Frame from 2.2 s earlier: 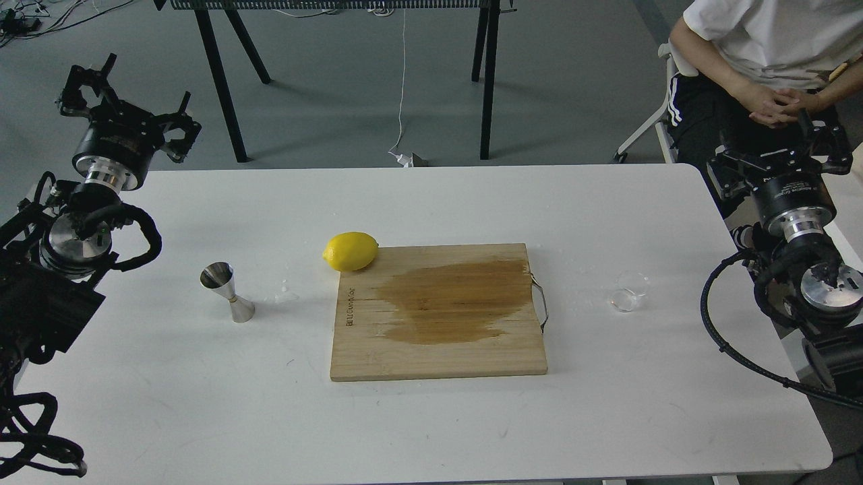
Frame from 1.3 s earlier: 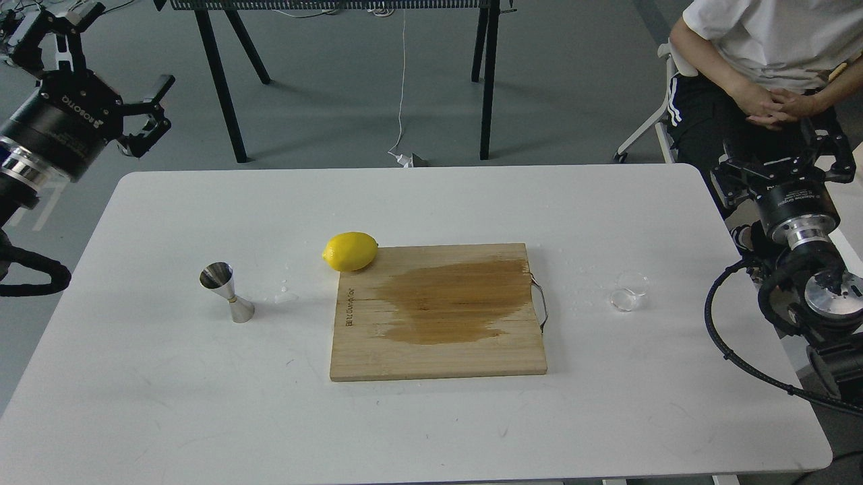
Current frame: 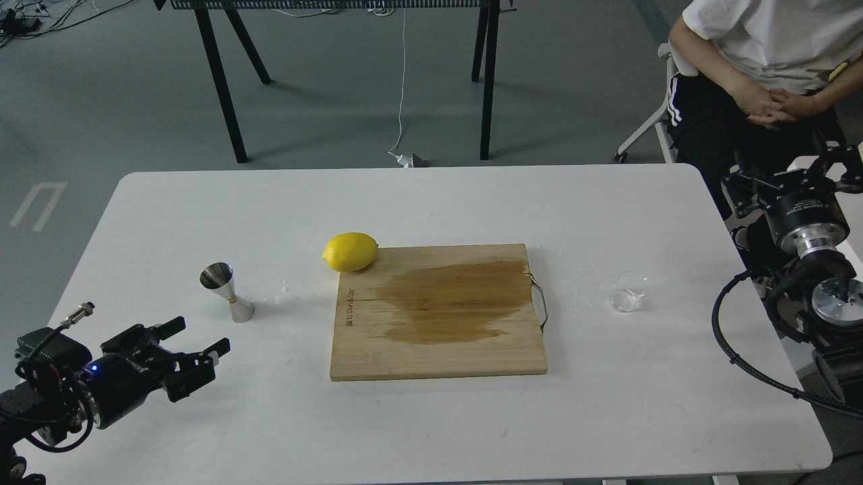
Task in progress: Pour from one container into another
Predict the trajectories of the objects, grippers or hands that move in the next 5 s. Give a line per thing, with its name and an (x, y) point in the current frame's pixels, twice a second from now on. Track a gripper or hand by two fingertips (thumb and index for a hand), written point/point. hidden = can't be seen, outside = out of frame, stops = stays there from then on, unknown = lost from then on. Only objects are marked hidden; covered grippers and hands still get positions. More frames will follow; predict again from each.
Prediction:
steel jigger: (228, 292) (228, 292) (228, 292) (228, 292) (228, 292) (227, 292) (228, 263) (273, 197) (399, 193) (463, 248) (459, 285)
robot's left gripper: (228, 347)/(189, 326) (239, 337)/(201, 319) (237, 305)/(212, 294) (244, 303)/(220, 294) (245, 302)/(225, 293) (245, 294)/(232, 289) (235, 290)/(231, 289) (273, 193)/(270, 190) (445, 196)/(443, 192) (474, 267)/(471, 262) (465, 296)/(461, 289)
robot's right gripper: (815, 134)/(743, 152) (819, 136)/(746, 155) (817, 140)/(745, 159) (817, 140)/(745, 159) (821, 143)/(749, 161) (822, 142)/(750, 161) (821, 143)/(749, 162) (828, 142)/(755, 162) (849, 163)/(775, 182) outside/(788, 181) (862, 161)/(787, 180)

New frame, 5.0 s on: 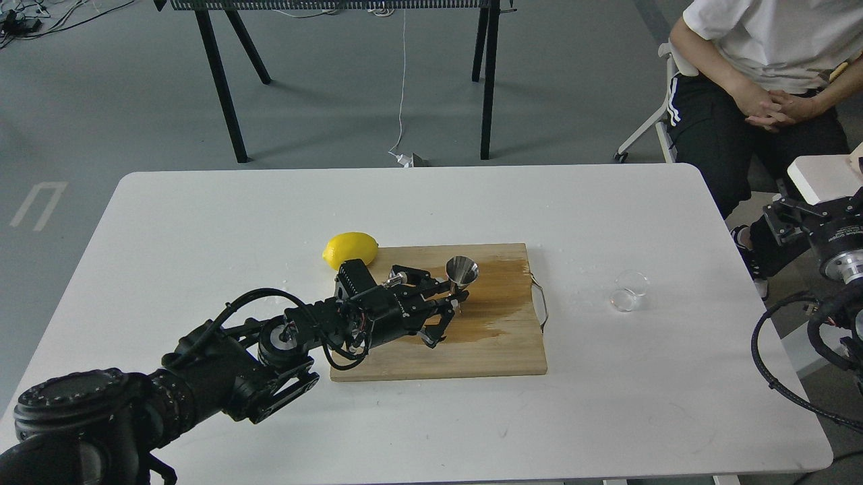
steel jigger: (458, 286) (454, 284) (447, 283) stops
hand on the left: (790, 98)/(794, 113) (790, 98)/(794, 113) (790, 98)/(794, 113) (790, 98)/(794, 113) (790, 99)/(794, 114) (790, 100)/(794, 115) (790, 100)/(794, 115) (790, 99)/(794, 114) (789, 99)/(793, 114) (789, 105)/(788, 118) (788, 129)/(765, 134)
hand on the right: (770, 93)/(750, 116) (770, 93)/(750, 116) (770, 93)/(750, 116) (770, 93)/(750, 116) (770, 93)/(750, 116) (770, 94)/(750, 117) (770, 94)/(750, 117) (769, 94)/(749, 117) (769, 93)/(749, 116) (779, 96)/(767, 117) (818, 99)/(837, 119)
robot's left gripper: (465, 296)/(461, 289) (458, 295)/(451, 285) (456, 297)/(446, 281) (459, 309)/(435, 272) (429, 309)/(405, 269) (349, 187)/(312, 176) outside/(239, 49) (147, 11)/(217, 58) (151, 25)/(221, 67) (150, 34)/(219, 77) (156, 42)/(223, 85)
robot's right gripper: (862, 161)/(787, 180) (858, 161)/(783, 181) (859, 162)/(784, 181) (860, 163)/(785, 182) (862, 162)/(787, 181) outside/(795, 176) outside/(791, 179) (820, 218)/(750, 243) (768, 274)/(702, 293) (736, 305)/(676, 318) (684, 297)/(631, 314)

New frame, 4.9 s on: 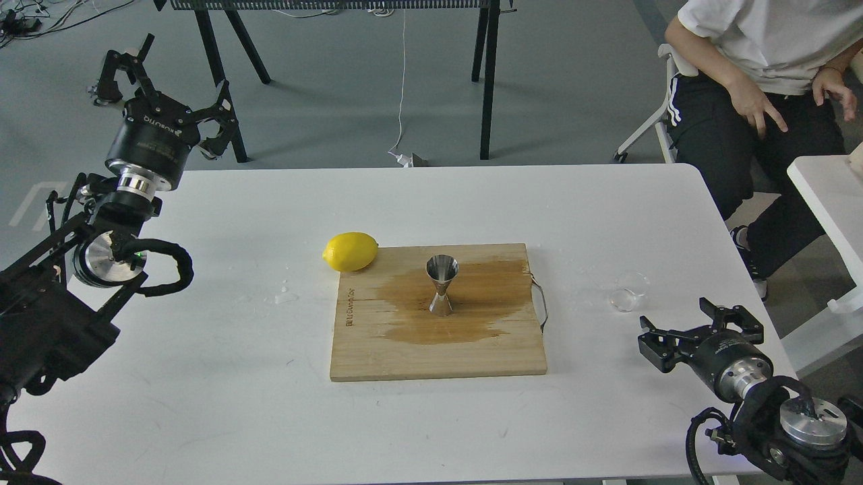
small clear glass cup: (628, 292) (628, 292) (628, 292) (628, 292) (629, 290) (629, 286) (616, 267) (550, 226) (495, 216) (476, 224) (463, 228)
hand on the right: (818, 102)/(847, 117) (812, 111)/(829, 129) (804, 129)/(826, 142) (796, 148)/(823, 155) stops
robot's right gripper: (698, 301)/(643, 318) (670, 295)/(619, 308) (663, 289)/(613, 300) (651, 283)/(608, 292) (657, 280)/(614, 288) (642, 281)/(618, 285) (625, 251)/(604, 256) (573, 198)/(552, 209) (501, 198)/(484, 216) (478, 206)/(466, 227) (463, 208)/(454, 230)

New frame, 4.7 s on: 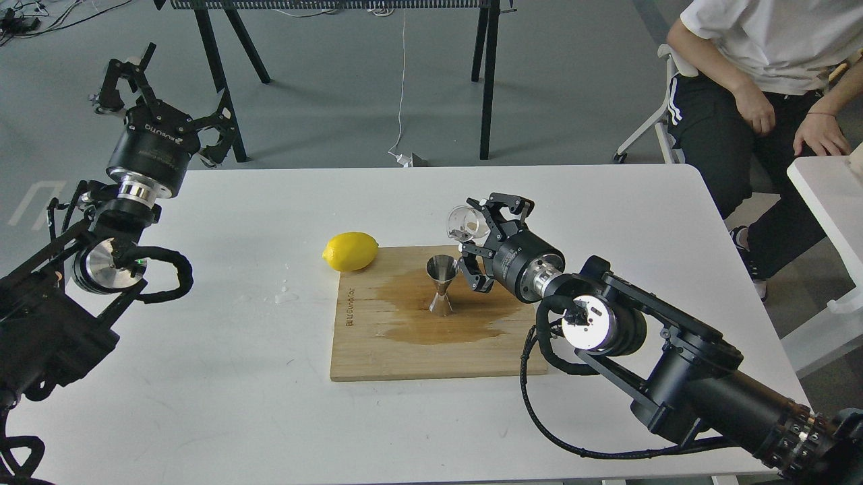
small clear glass cup: (468, 225) (458, 230) (452, 233) (445, 235) (445, 234) (447, 232) (443, 231) (442, 235) (442, 231) (446, 235) (446, 238)
robot's right gripper: (472, 203)/(461, 225) (461, 206)/(453, 228) (447, 208)/(443, 231) (444, 207)/(443, 229) (450, 197)/(450, 219) (445, 202)/(448, 222) (441, 203)/(446, 222) (438, 210)/(445, 228) (439, 207)/(447, 224) (434, 210)/(444, 225) (434, 222)/(446, 235)

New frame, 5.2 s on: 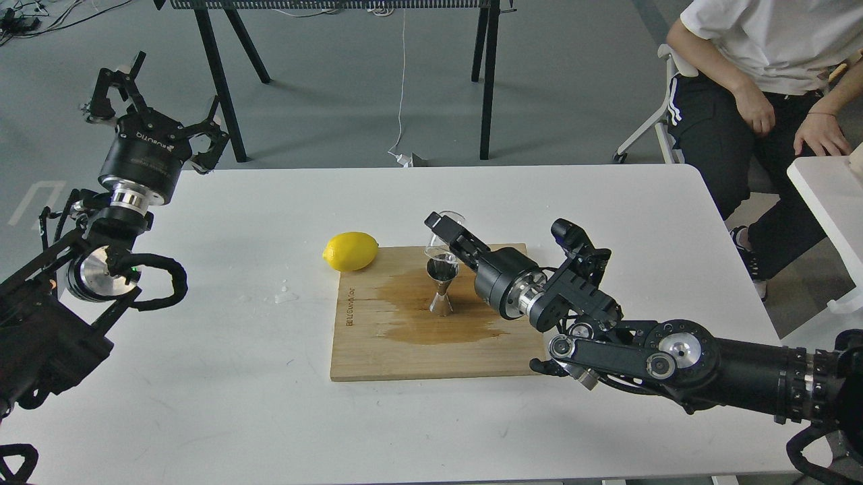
small clear glass cup: (445, 237) (448, 229) (487, 220) (534, 227) (577, 243) (610, 273) (630, 292) stops
hand on the left: (774, 121)/(767, 133) (774, 136)/(760, 139) (778, 107)/(769, 136) (759, 109)/(749, 129) stops
hand on the right: (796, 151)/(823, 158) (779, 143)/(793, 154) (765, 107)/(753, 119) (746, 112)/(732, 122) (740, 115)/(725, 126) stops
robot's left gripper: (144, 57)/(212, 97) (145, 56)/(212, 96) (145, 55)/(213, 96) (150, 53)/(217, 93) (151, 56)/(218, 97) (153, 61)/(219, 101) (156, 62)/(221, 102) (160, 63)/(224, 104) stops
robot's right gripper: (431, 217)/(444, 230) (433, 212)/(446, 223) (481, 192)/(489, 208) (540, 190)/(531, 213) (597, 234)/(578, 249) (634, 271)/(613, 279) (635, 282)/(610, 290) (641, 288)/(612, 297) (650, 283)/(606, 296) stops

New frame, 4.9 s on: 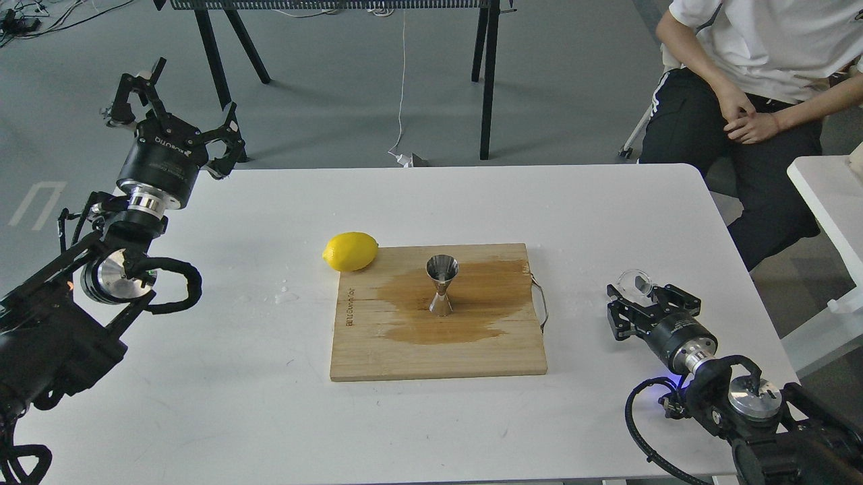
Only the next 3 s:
hand on the left: (754, 112)/(744, 129) (754, 112)/(744, 129) (754, 112)/(744, 129) (754, 112)/(744, 129) (753, 112)/(743, 129) (746, 113)/(734, 128) (736, 113)/(721, 128)
hand on the right: (740, 117)/(725, 128) (740, 117)/(725, 128) (740, 117)/(725, 128) (740, 117)/(725, 128) (739, 117)/(724, 129) (732, 117)/(716, 128) (721, 117)/(705, 128)
robot's left gripper: (165, 64)/(229, 104) (164, 62)/(228, 103) (161, 62)/(225, 103) (162, 63)/(226, 103) (161, 62)/(225, 103) (158, 59)/(223, 100) (138, 67)/(203, 106)
robot's right gripper: (642, 280)/(611, 289) (655, 284)/(609, 297) (648, 282)/(606, 294) (653, 283)/(606, 296) (645, 269)/(598, 284) (669, 239)/(618, 258) (723, 95)/(658, 126)

